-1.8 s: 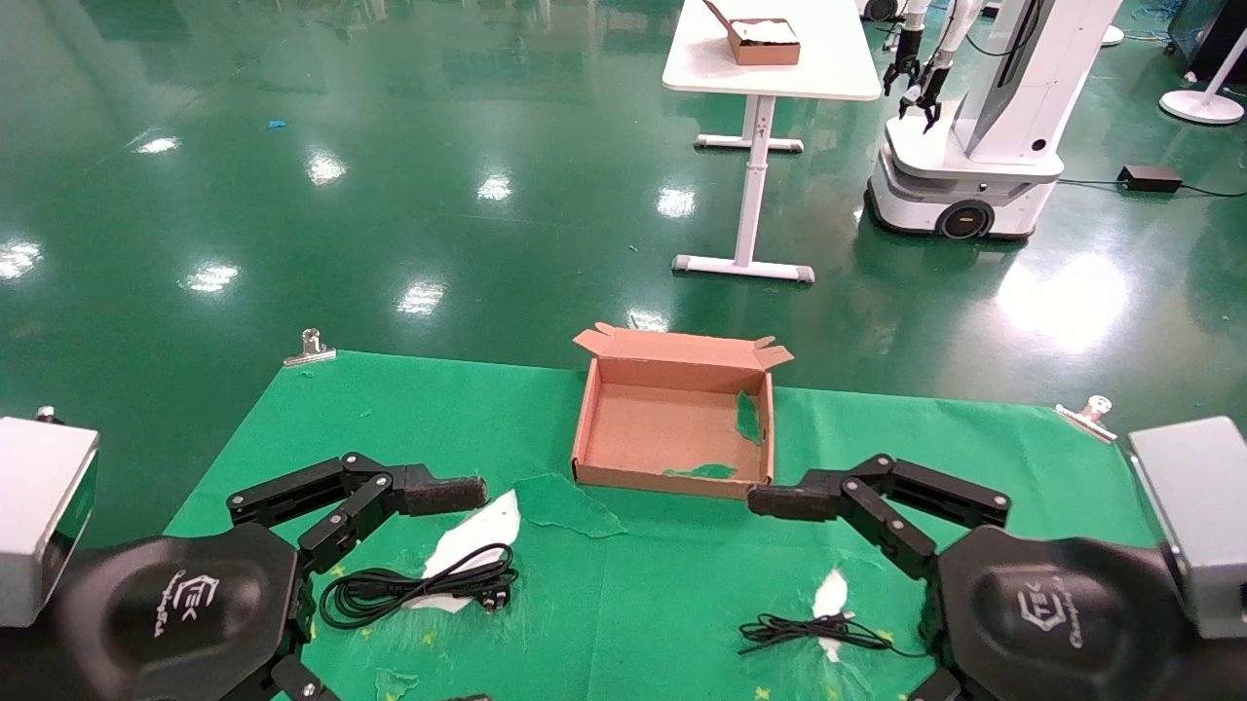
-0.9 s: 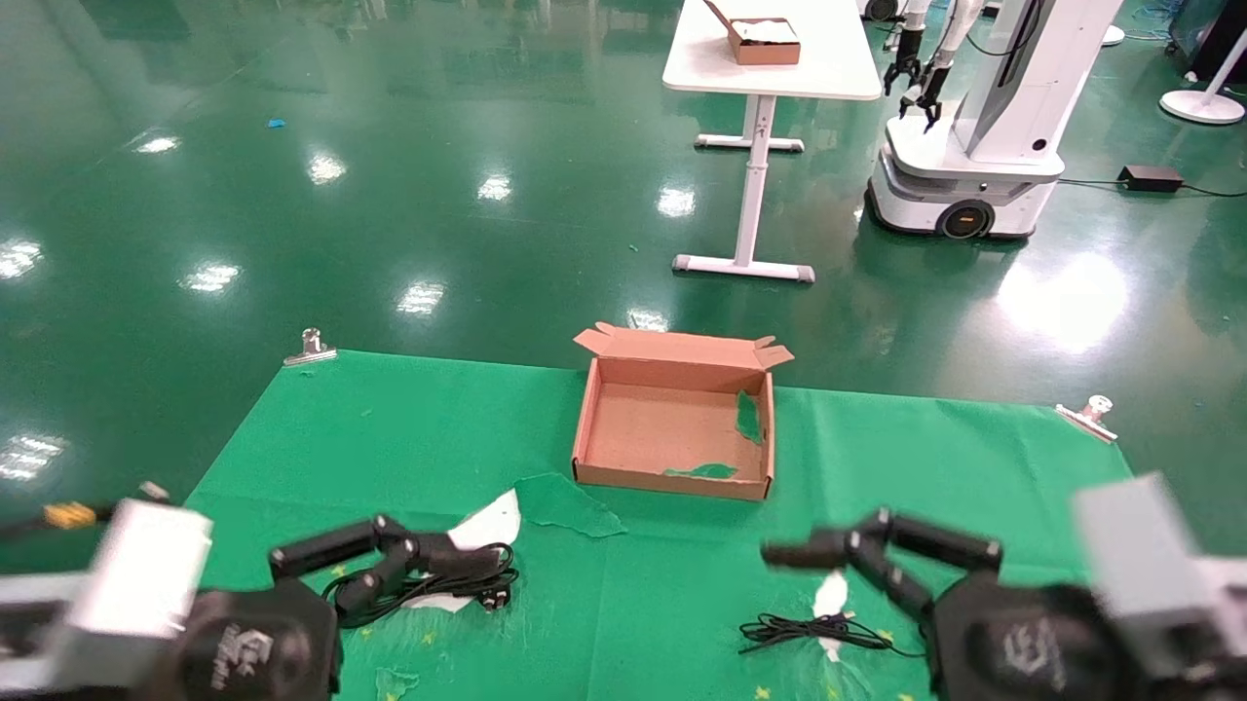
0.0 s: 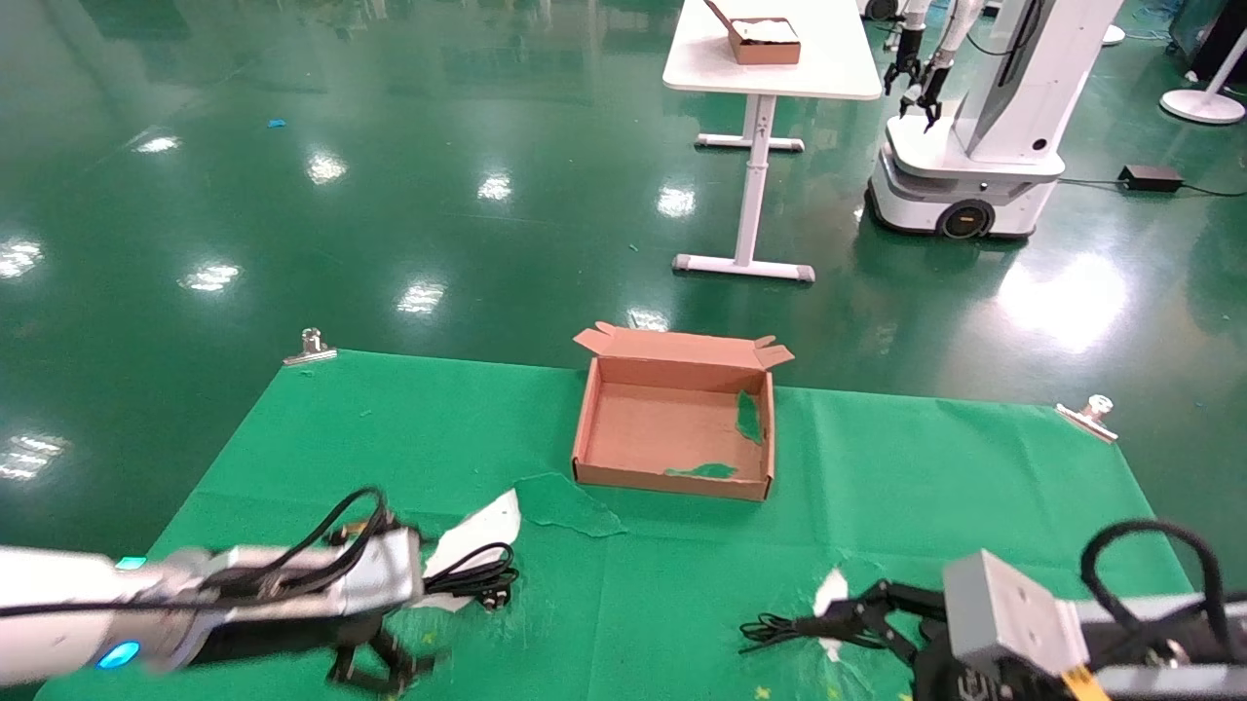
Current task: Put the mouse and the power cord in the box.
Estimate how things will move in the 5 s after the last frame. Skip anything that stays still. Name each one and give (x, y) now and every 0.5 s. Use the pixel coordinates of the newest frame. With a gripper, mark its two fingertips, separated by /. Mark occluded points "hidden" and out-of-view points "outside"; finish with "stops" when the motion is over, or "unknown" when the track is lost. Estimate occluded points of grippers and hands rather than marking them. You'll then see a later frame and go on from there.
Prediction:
black power cord: (417, 588) (417, 588) (417, 588) (417, 587) (417, 585) (417, 584) (417, 579) (418, 568) (444, 549) (514, 479) (587, 421)
black wired mouse: hidden (963, 617) (963, 617) (963, 617) (963, 617) (963, 617) (963, 617) (963, 617) (958, 610) (935, 561) (917, 509)
robot's left gripper: (447, 643)/(442, 556) (425, 591)/(418, 518) (417, 596)/(411, 525) (417, 593)/(410, 523) (417, 593)/(410, 523) (417, 592)/(410, 523) (418, 588)/(412, 527) (420, 575)/(416, 540) (435, 560)/(435, 547) (520, 485)/(519, 477) (655, 379)/(655, 372)
robot's right gripper: outside/(808, 623) outside/(820, 650) outside/(825, 657) outside/(848, 641) (803, 642)/(804, 562) (795, 650)/(798, 574) (793, 645)/(796, 581) (790, 633)/(792, 595) (790, 603)/(791, 592) (825, 452)/(825, 446) (889, 380)/(891, 374)

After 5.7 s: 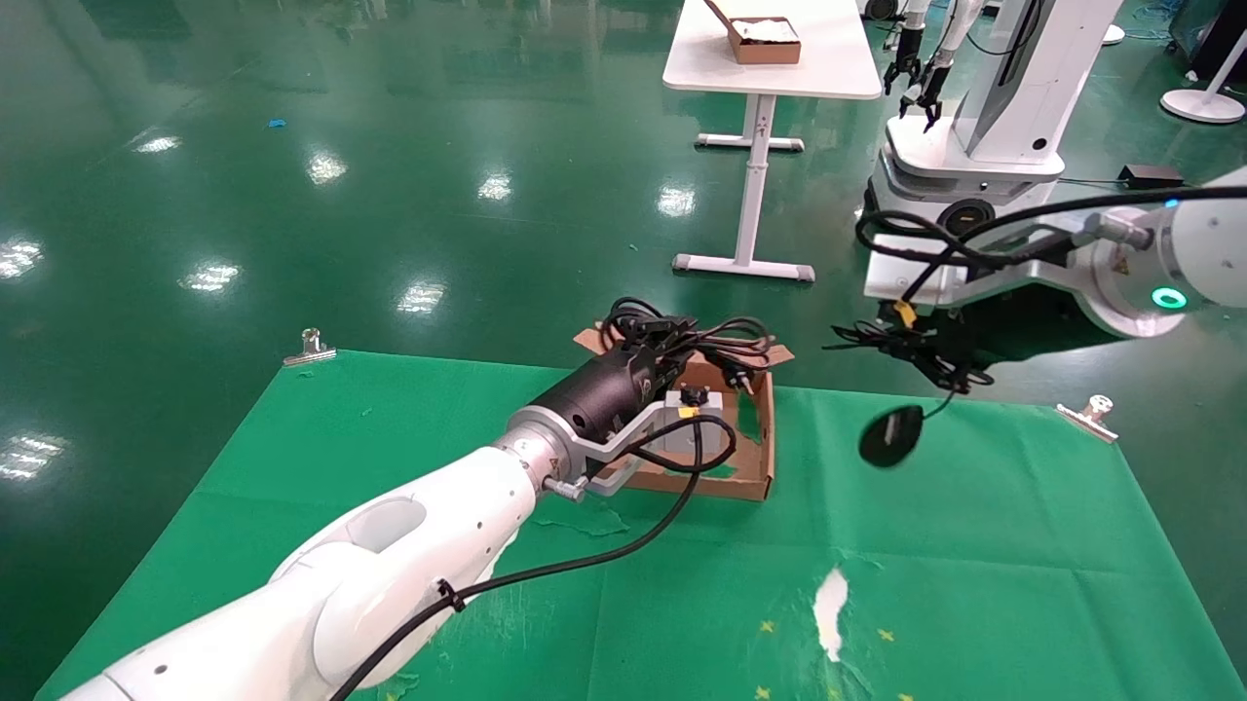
black power cord: (688, 339) (623, 403) stops
black wired mouse: (890, 436) (914, 456) (783, 395) (696, 423) (665, 446) (645, 453) stops
robot's left gripper: (680, 349)/(681, 337) (628, 340)/(626, 305) (446, 323)/(423, 267) (395, 335)/(365, 272) (393, 336)/(363, 272) (393, 336)/(364, 272) (394, 336)/(364, 272) (394, 336)/(364, 272) (394, 337)/(365, 274) (421, 399)/(385, 339) (477, 461)/(436, 404)
robot's right gripper: (892, 337)/(893, 331) (852, 308)/(853, 302) (717, 275)/(717, 269) (636, 306)/(638, 301) (672, 340)/(673, 334) (670, 344)/(675, 330) (660, 378)/(674, 340) (642, 438)/(674, 379) (650, 470)/(689, 399) (692, 530)/(725, 428) (756, 659)/(767, 496)

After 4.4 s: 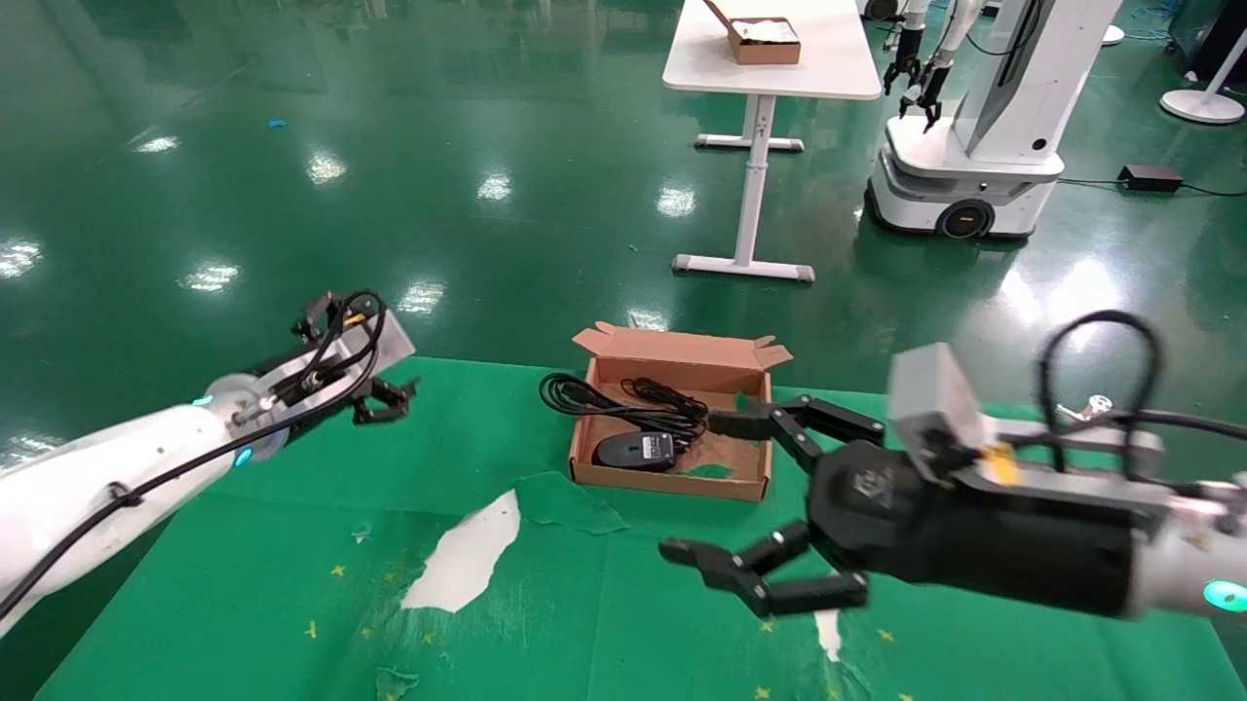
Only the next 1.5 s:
robot's left gripper: (411, 381)/(377, 320) (466, 452)/(426, 395) (514, 489)/(473, 424) (518, 559)/(490, 454)
robot's right gripper: (680, 511)/(716, 419) (747, 639)/(762, 486) (760, 671)/(770, 502) (760, 671)/(770, 502)

